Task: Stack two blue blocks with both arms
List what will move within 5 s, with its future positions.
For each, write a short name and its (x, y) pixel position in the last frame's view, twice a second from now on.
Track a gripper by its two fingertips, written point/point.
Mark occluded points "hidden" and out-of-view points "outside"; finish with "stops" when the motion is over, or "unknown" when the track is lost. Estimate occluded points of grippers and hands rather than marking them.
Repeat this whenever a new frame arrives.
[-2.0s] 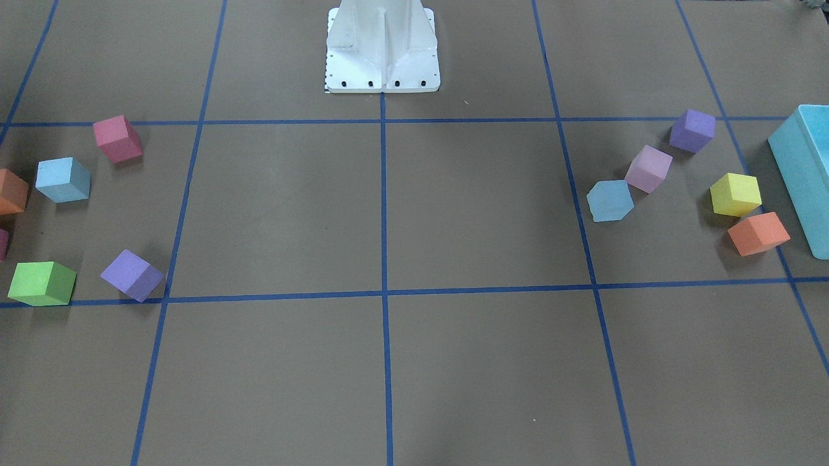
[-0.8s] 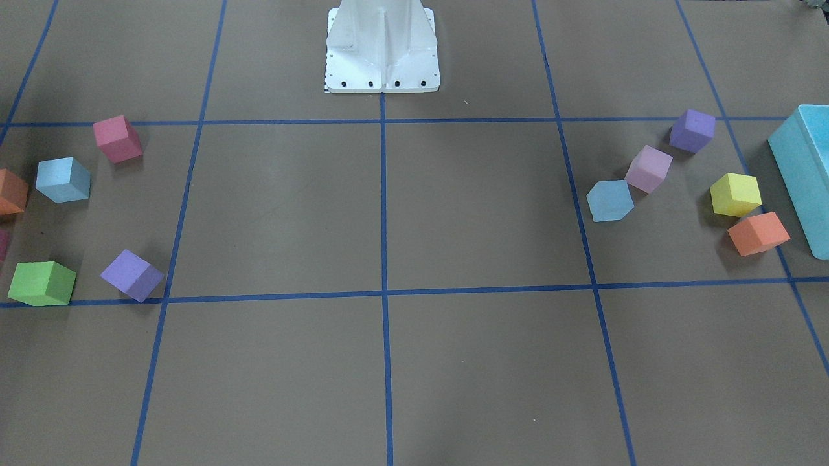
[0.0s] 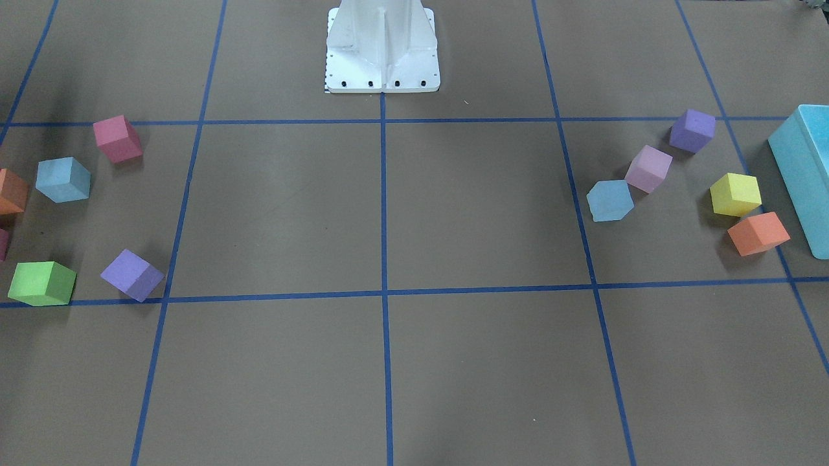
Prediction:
robot's right gripper: (1, 182)/outside (41, 186)/outside (63, 181)/(13, 184) (69, 175)/(20, 178) (75, 174)/(26, 177) (76, 177)/(28, 181) (77, 183)/(30, 188) (79, 183)/(34, 189) (80, 186)/(40, 191) (81, 188)/(48, 192) (81, 189)/(52, 192)

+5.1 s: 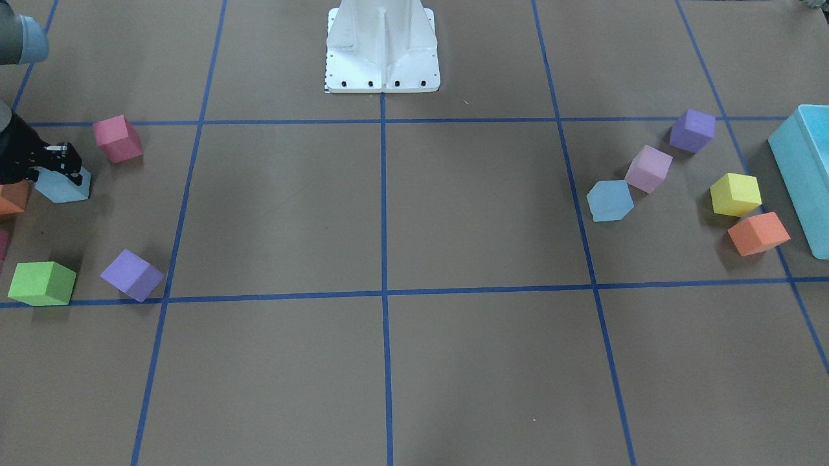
light blue block: (64, 181) (78, 201) (162, 200) (255, 196) (346, 192) (372, 194) (389, 199) (389, 206) stops
robot's left gripper: outside outside outside outside outside outside outside outside outside (801, 220)/(751, 215) (697, 228)/(652, 224)
robot's right gripper: (81, 188)/(53, 192) (95, 204)/(64, 208) (202, 219)/(169, 221) (320, 196)/(287, 198) (372, 192)/(343, 192) (397, 189)/(369, 189) (404, 203)/(377, 203) (404, 211)/(375, 211) (389, 227)/(341, 229) (262, 242)/(206, 246) (109, 220)/(47, 226)

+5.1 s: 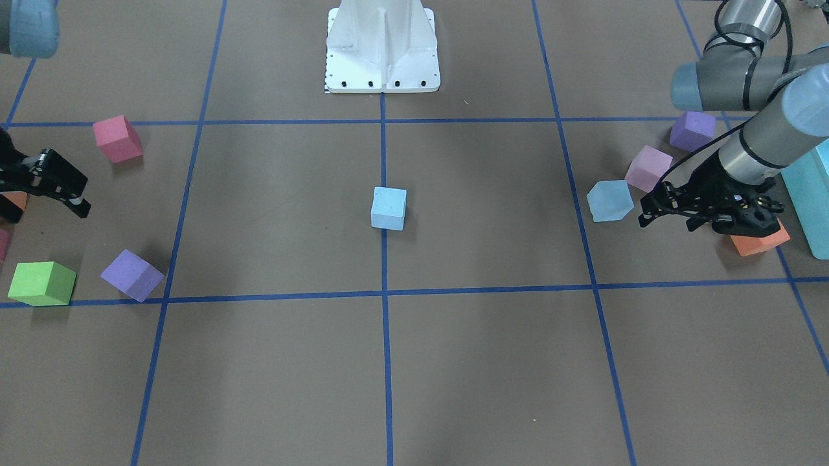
light blue block: (610, 201) (610, 201) (610, 201) (610, 201) (610, 201) (604, 202) (590, 204) (577, 206) (542, 206) (470, 202) (424, 197)
robot's left gripper: (685, 227)/(641, 224) (640, 218)/(600, 216) (647, 211)/(607, 210) (639, 207)/(601, 207) (633, 206)/(594, 206) (628, 206)/(592, 206) (620, 208)/(597, 208) (598, 212)/(575, 212) (537, 211)/(510, 211) (472, 205)/(444, 205) (422, 204)/(394, 202)
robot's right gripper: (91, 218)/(28, 223) (41, 215)/outside stops

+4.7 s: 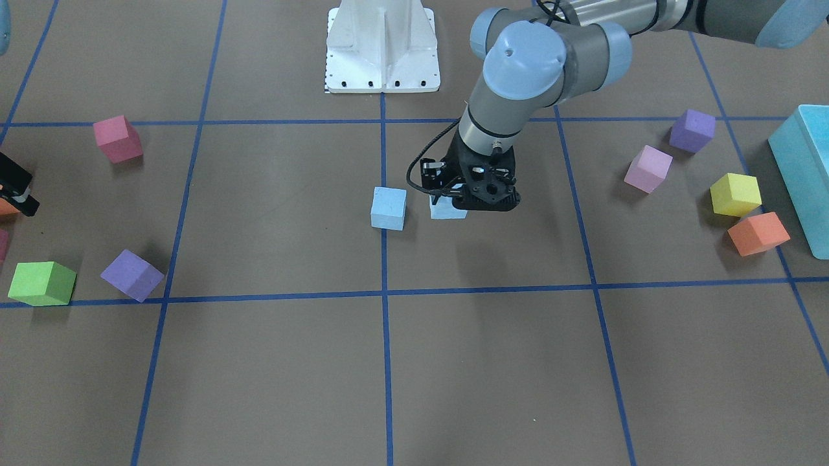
light blue block: (448, 201) (414, 195) (389, 192) (387, 195) (395, 197) (393, 196) stops
robot's left gripper: (454, 205)/(426, 204) (414, 204)/(386, 201) (395, 206)/(367, 203) (400, 207)/(373, 204) (408, 207)/(381, 205) (405, 206)/(378, 204) (402, 205)/(375, 202) (402, 204)/(372, 201) (409, 200)/(362, 195) (465, 198)/(411, 189) (707, 215)/(645, 200)
robot's right gripper: (38, 216)/outside (23, 219)/outside outside outside outside outside stops

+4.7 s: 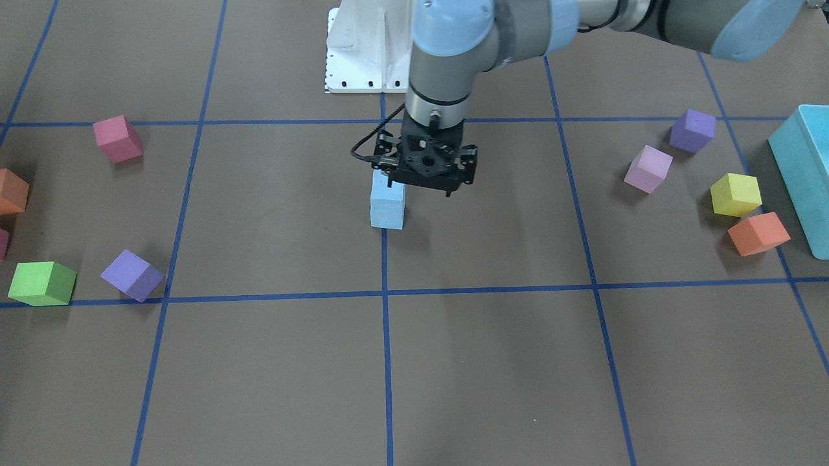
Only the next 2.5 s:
robot's left gripper: (527, 204)/(470, 193) (782, 212)/(719, 196) outside outside outside outside

